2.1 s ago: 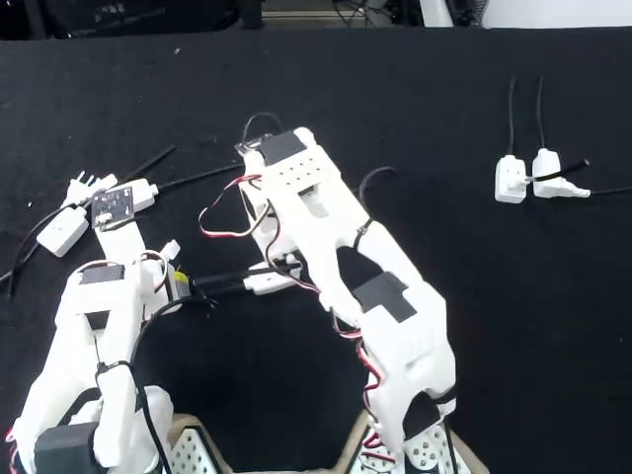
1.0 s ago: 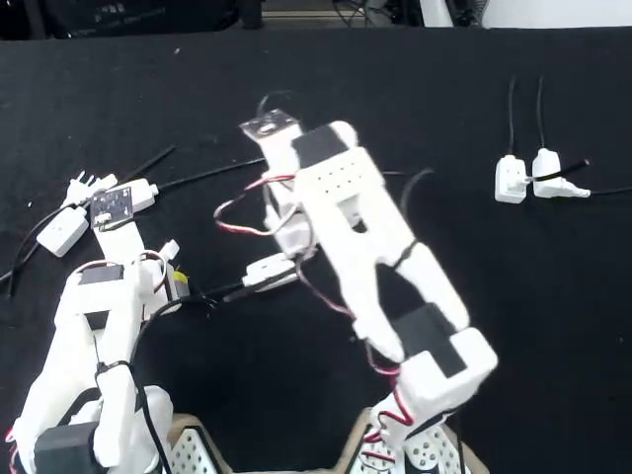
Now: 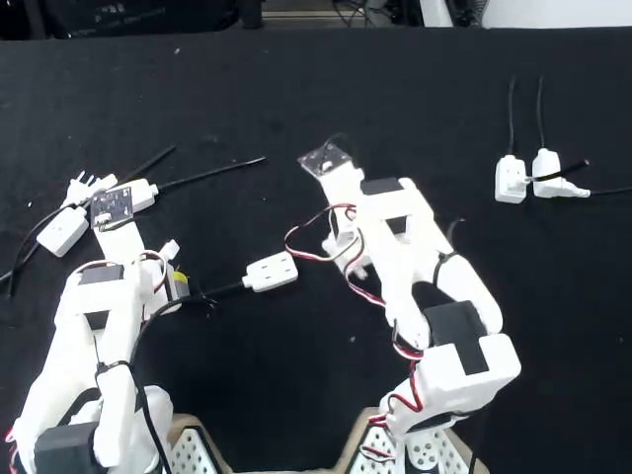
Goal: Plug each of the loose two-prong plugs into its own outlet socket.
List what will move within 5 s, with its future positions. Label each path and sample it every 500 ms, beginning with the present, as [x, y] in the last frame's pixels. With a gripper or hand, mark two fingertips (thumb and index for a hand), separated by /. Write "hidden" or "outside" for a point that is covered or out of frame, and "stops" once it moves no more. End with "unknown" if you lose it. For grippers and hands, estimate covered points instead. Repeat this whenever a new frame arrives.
white two-prong plug with black cord: [357, 267] hidden hidden hidden [218, 272] [212, 282] [211, 285] [211, 286] [211, 287] [223, 279] [239, 269]
left gripper: [170, 276]/[175, 246] [170, 277]/[175, 247] [170, 278]/[175, 248] [165, 262]/[165, 234] [166, 251]/[163, 223] [184, 260]/[188, 227] [187, 262]/[191, 230] [185, 262]/[190, 232] [184, 262]/[188, 234] [177, 266]/[180, 238] [169, 271]/[171, 244]
right gripper: [353, 269]/[365, 263] [335, 271]/[347, 263] [318, 273]/[328, 263] [265, 276]/[274, 266] [222, 282]/[230, 271] [217, 292]/[225, 280] [217, 295]/[225, 283] [218, 297]/[226, 285] [219, 298]/[227, 286] [230, 290]/[238, 279] [244, 280]/[252, 269]

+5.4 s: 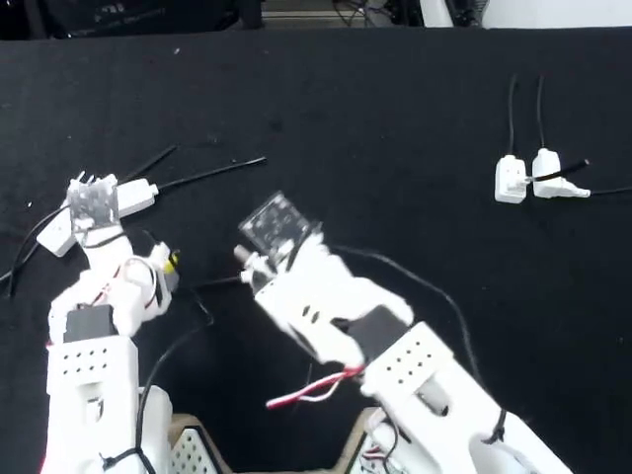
white two-prong plug with black cord: [251, 261] [254, 267] [291, 271] [336, 273] [347, 287] [346, 283] [346, 281] [346, 279] [346, 277] [346, 280] [347, 286]
right gripper: [255, 273]/[264, 262] [257, 277]/[266, 267] [292, 281]/[303, 272] [335, 284]/[347, 277] [347, 296]/[359, 290] [346, 293]/[358, 287] [345, 291]/[357, 285] [344, 289]/[357, 283] [344, 287]/[357, 281] [344, 290]/[357, 284] [345, 295]/[358, 290]

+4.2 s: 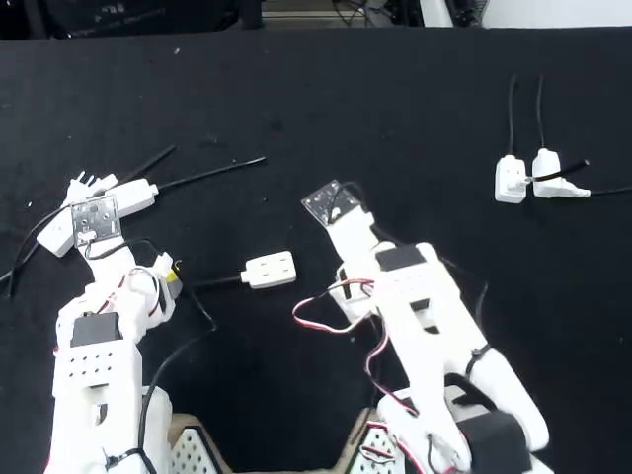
white two-prong plug with black cord: [346, 276] [346, 283] [347, 289] [345, 290] [337, 284] [252, 268] [228, 273] [224, 284] [226, 287] [230, 288] hidden
left gripper: [164, 281]/[167, 258] [164, 281]/[167, 258] [164, 281]/[167, 258] [164, 281]/[167, 257] [164, 281]/[166, 257] [161, 256]/[158, 229] [173, 255]/[172, 223] [190, 261]/[192, 224] [197, 263]/[199, 226] [195, 262]/[196, 229] [164, 272]/[164, 245]
right gripper: [344, 286]/[357, 280] [344, 292]/[357, 286] [345, 298]/[358, 292] [343, 299]/[355, 293] [336, 293]/[348, 287] [253, 279]/[263, 269] [231, 285]/[240, 273] [229, 296]/[237, 284] [231, 299]/[238, 287] [236, 299]/[243, 288] [265, 283]/[274, 273]

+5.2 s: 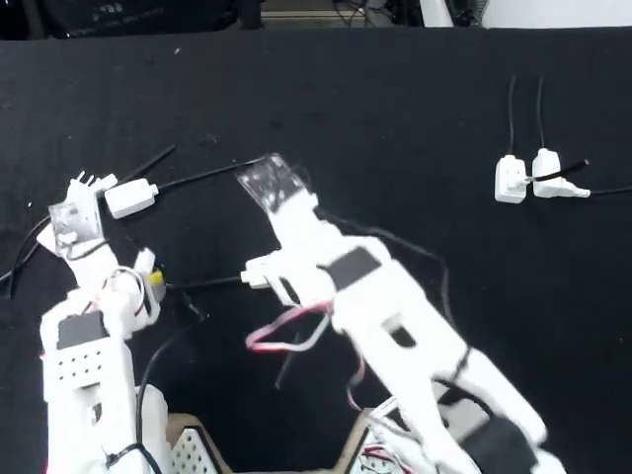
white two-prong plug with black cord: hidden hidden [295, 252] [291, 256] [289, 258] [287, 257] [284, 257] stops
right gripper: [281, 274]/[291, 264] [281, 259]/[291, 250] [288, 251]/[299, 245] [285, 253]/[296, 247] [283, 255]/[295, 249] [281, 255]/[293, 249] [278, 255]/[290, 249] [278, 255]/[289, 249] [278, 256]/[290, 250] [277, 259]/[290, 253] [273, 253]/[291, 244]

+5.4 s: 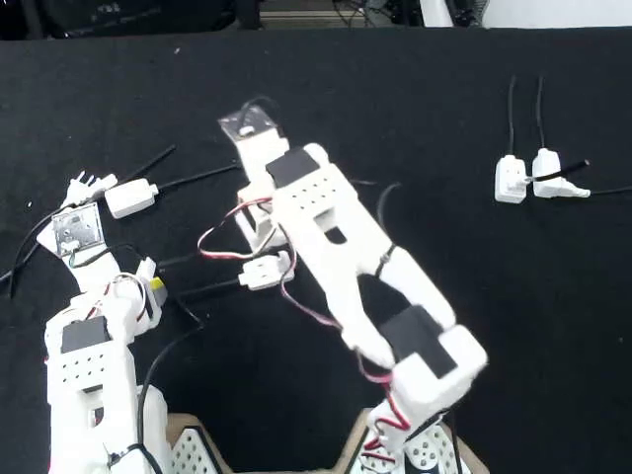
white outlet socket with black cord: [266, 273] [266, 273] [266, 273] [264, 273] [244, 259] hidden hidden hidden hidden [461, 162] hidden
left gripper: [150, 287]/[149, 263] [133, 290]/[128, 264] [111, 292]/[102, 265] [93, 296]/[80, 269] [76, 299]/[60, 272] [76, 299]/[60, 271] [77, 299]/[61, 270] [84, 295]/[70, 267] [91, 292]/[78, 264] [93, 292]/[80, 263] [106, 288]/[95, 259]
right gripper: [269, 247]/[292, 235] [264, 269]/[279, 244] [269, 301]/[267, 262] [260, 292]/[257, 259] [246, 276]/[240, 248] [259, 269]/[257, 241] [310, 245]/[319, 221] [386, 203]/[407, 191] [442, 170]/[469, 168] [445, 156]/[474, 156] [430, 125]/[467, 123]
human hand: outside outside outside outside outside outside outside outside [545, 468]/[518, 463] [561, 447]/[529, 431] outside

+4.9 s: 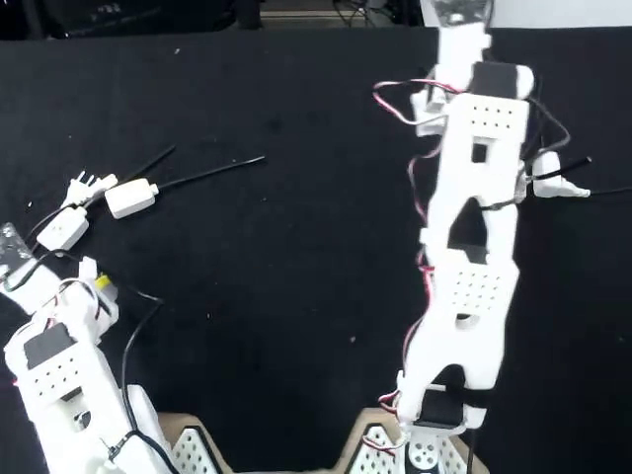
white outlet socket with black cord: [62, 231] [62, 231] [62, 231] [62, 231] hidden [62, 231] [62, 230] [70, 233] [123, 251] [202, 277] [225, 283]
left gripper: [100, 289]/[89, 261] [123, 285]/[116, 257] [130, 284]/[127, 257] [122, 271]/[124, 241] [100, 238]/[113, 203] [83, 235]/[102, 194] [76, 241]/[98, 200] [83, 244]/[109, 204] [129, 263]/[153, 228] [197, 291]/[216, 267] [220, 297]/[238, 276]
right gripper: [434, 130]/[471, 129] [393, 139]/[432, 130] [340, 211]/[375, 192] [324, 263]/[353, 245] [325, 267]/[354, 249] [326, 269]/[354, 251] [325, 267]/[353, 250] [324, 267]/[353, 249] [334, 261]/[364, 246] [352, 251]/[383, 242] [357, 249]/[388, 241]

